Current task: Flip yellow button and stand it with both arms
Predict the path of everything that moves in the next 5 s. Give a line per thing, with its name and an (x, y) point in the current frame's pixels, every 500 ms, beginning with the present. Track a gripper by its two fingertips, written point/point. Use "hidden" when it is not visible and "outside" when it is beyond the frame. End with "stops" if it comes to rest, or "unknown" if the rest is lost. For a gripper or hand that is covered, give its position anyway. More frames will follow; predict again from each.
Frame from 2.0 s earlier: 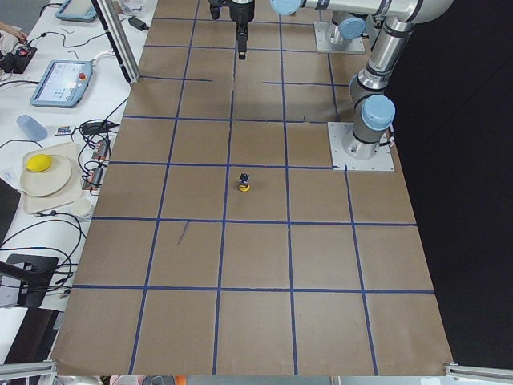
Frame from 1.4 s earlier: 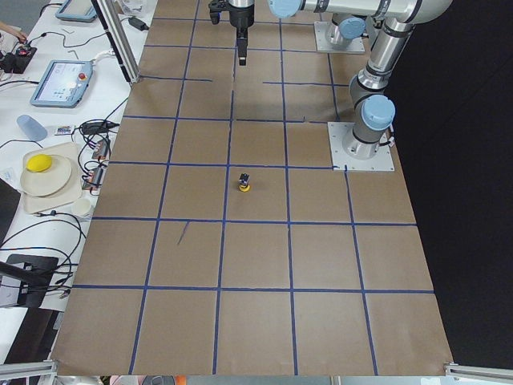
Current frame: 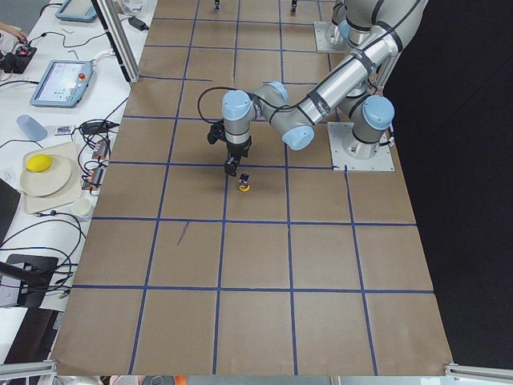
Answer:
yellow push button with black body: (244, 183) (244, 183) (244, 183) hidden hidden hidden (249, 42) (251, 14) (251, 9) stops
robot's left gripper: (234, 175)/(245, 158) (237, 187)/(248, 169) (243, 192)/(252, 175) (245, 180)/(249, 172) (248, 145)/(251, 136) (254, 92)/(255, 82) (254, 43)/(254, 34) (256, 16)/(257, 7) stops
robot's right gripper: outside outside outside outside outside outside outside outside outside outside outside/(257, 1)

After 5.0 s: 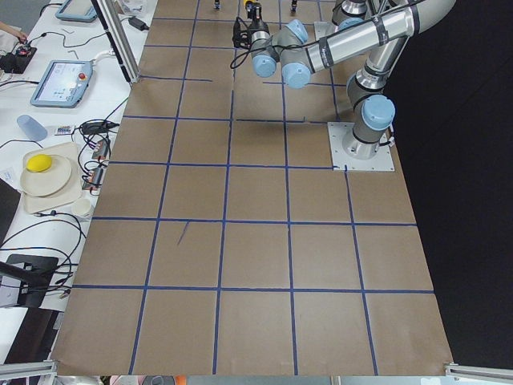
robot's left gripper: (254, 14)/(254, 4) (253, 13)/(253, 3) (253, 13)/(253, 3) (253, 13)/(253, 3) (253, 13)/(253, 3) (253, 20)/outside (258, 32)/(258, 9) (259, 42)/(257, 18) (256, 71)/(254, 49) (248, 85)/(247, 66) (246, 72)/(244, 54)
robot's right gripper: outside/(257, 1) outside/(257, 1) (234, 2)/(256, 3) (237, 3)/(253, 4) (240, 5)/(250, 5) (238, 4)/(248, 4) outside (243, 1)/outside (247, 2)/outside (244, 6)/(244, 2) (245, 2)/outside

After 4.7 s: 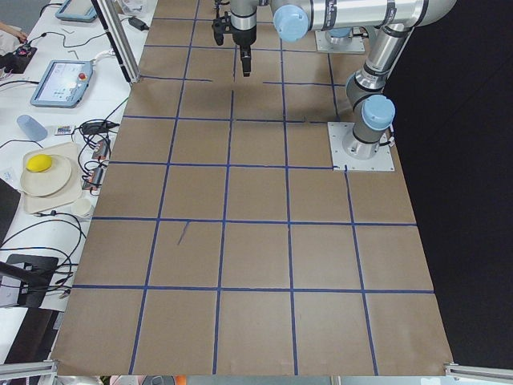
robot's left gripper: (247, 77)/(245, 58) (246, 69)/(245, 52) (245, 65)/(244, 48) (245, 69)/(244, 53) stops
robot's right gripper: (244, 4)/(242, 0) (247, 0)/outside outside outside (260, 1)/outside (261, 1)/outside (263, 0)/outside outside outside outside outside

